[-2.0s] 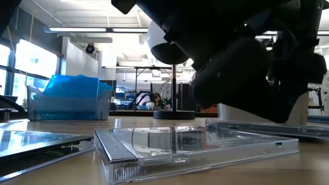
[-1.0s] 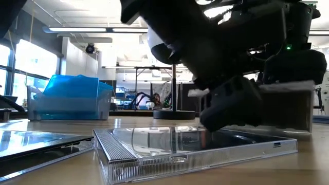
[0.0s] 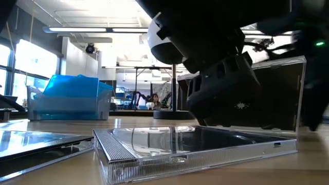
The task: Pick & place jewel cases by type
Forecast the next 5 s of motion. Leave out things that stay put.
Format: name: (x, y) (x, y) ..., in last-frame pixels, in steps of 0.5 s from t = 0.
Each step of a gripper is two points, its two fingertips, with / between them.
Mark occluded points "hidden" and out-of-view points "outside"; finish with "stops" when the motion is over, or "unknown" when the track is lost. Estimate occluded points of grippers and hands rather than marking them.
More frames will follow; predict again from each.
clear jewel case with black tray: (242, 99) (237, 78) (249, 60) (245, 67) (241, 89) hidden hidden hidden hidden hidden hidden
white plastic bin: (263, 108) (263, 108) (263, 108) (258, 108) (254, 108) stops
left gripper: (247, 105)/(242, 103) (243, 77)/(240, 75) (247, 55)/(245, 53) (240, 61)/(238, 60) (236, 71)/(230, 70) (232, 43)/(224, 44) (214, 26)/(208, 28) (192, 29)/(187, 30) (169, 32)/(166, 32) (154, 27)/(152, 26) (109, 48)/(93, 40)

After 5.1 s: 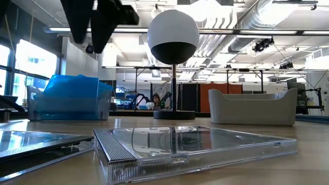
clear jewel case with black tray: (185, 147) (185, 147) (185, 147) (185, 147) (185, 147) (186, 147) (191, 146) (200, 142) (210, 139) (211, 138) (203, 144)
left gripper: (98, 53)/(79, 44) (104, 25)/(100, 24) (122, 61)/(121, 58) (139, 97)/(142, 92) (156, 126)/(159, 120) (171, 123)/(165, 126) (183, 120)/(171, 128) (191, 117)/(178, 126) (199, 114)/(185, 123) (199, 114)/(185, 122) (186, 122)/(173, 129)
right gripper: outside outside outside outside (303, 144)/(244, 118) (289, 150)/(238, 120) (284, 152)/(237, 120) (290, 149)/(246, 117) (295, 146)/(255, 115) (295, 145)/(256, 114) (288, 143)/(252, 115)

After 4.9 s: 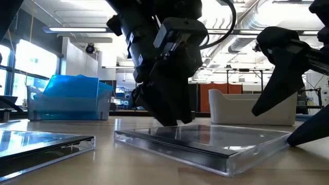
clear jewel case with black tray: (206, 144) (193, 146) (168, 149) (143, 151) (118, 153) (121, 153) (126, 154) (133, 155) (144, 151) (167, 121) (183, 96)
clear jewel case with black tray: (28, 150) (28, 150) (27, 151) (25, 153) (23, 155) (22, 156) stops
left gripper: (188, 123)/(175, 130) (178, 116)/(164, 127) (143, 117)/(131, 126) (108, 119)/(97, 126) (73, 120)/(63, 125) (69, 123)/(57, 128) (73, 126)/(60, 131) (88, 128)/(75, 133) (114, 126)/(97, 133) (188, 104)/(152, 122) (204, 84)/(176, 99)
right gripper: (289, 143)/(254, 114) (283, 145)/(245, 118) (260, 145)/(227, 118) (238, 144)/(210, 118) (216, 143)/(192, 117) (223, 141)/(194, 117) (231, 142)/(196, 118) (240, 147)/(200, 119) (246, 149)/(205, 118) (242, 138)/(211, 105) (210, 116)/(205, 94)

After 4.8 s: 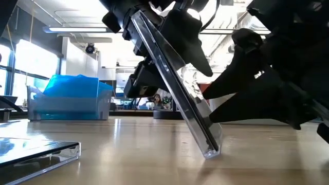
clear jewel case with black tray: (181, 88) (185, 107) (194, 103) (209, 82) (225, 61) (231, 85) hidden hidden hidden hidden hidden
clear jewel case with black tray: (21, 158) (21, 158) (21, 158) (21, 158) (21, 158) (21, 158) (21, 158) (21, 158) (21, 158) (25, 155) (55, 148)
left gripper: (211, 76)/(179, 95) (193, 96)/(172, 104) (192, 101)/(184, 102) (205, 84)/(200, 83) (218, 66)/(216, 65) (225, 77)/(217, 78) (234, 65)/(223, 69) (217, 28)/(203, 30) outside outside outside
right gripper: (210, 119)/(204, 97) (210, 112)/(206, 90) (238, 61)/(232, 43) (264, 33)/(260, 22) (289, 5)/(288, 1) (281, 16)/(285, 12) (277, 20)/(281, 15) (279, 34)/(271, 34) (218, 37)/(190, 29) (136, 86)/(118, 78) (94, 132)/(91, 127)

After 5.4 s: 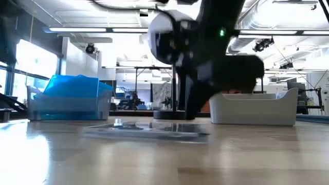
clear jewel case with black tray: (148, 131) (166, 131) (166, 131) (165, 131) (163, 131) (162, 132) (163, 124) (174, 109) (182, 98) (187, 88) (172, 83)
left gripper: outside (113, 78)/(116, 73) (141, 97)/(147, 88) (155, 109)/(161, 96) (154, 124)/(161, 107) (154, 139)/(160, 118) (157, 126)/(167, 102) (168, 99)/(173, 78) (179, 93)/(183, 75) (187, 87)/(190, 73) (173, 87)/(181, 78)
right gripper: (190, 120)/(182, 117) (211, 100)/(202, 93) (217, 121)/(207, 113) (209, 124)/(197, 118) (205, 125)/(193, 121) (201, 126)/(188, 123) (203, 125)/(191, 122) (216, 121)/(205, 118) (225, 122)/(212, 119) (234, 123)/(219, 121) (244, 129)/(228, 128)

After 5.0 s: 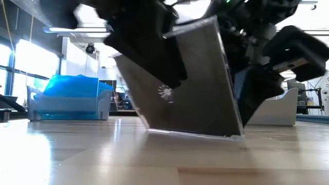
clear jewel case with black tray: (175, 84) (165, 83) (186, 74) (214, 58) (243, 46) hidden hidden hidden hidden hidden hidden
left gripper: (176, 88)/(184, 79) (176, 68)/(179, 62) (200, 50)/(200, 46) (225, 36)/(223, 34) (246, 22)/(244, 23) (244, 33)/(239, 34) (233, 42)/(224, 44) outside outside (78, 20)/(71, 13) (70, 18)/(58, 8)

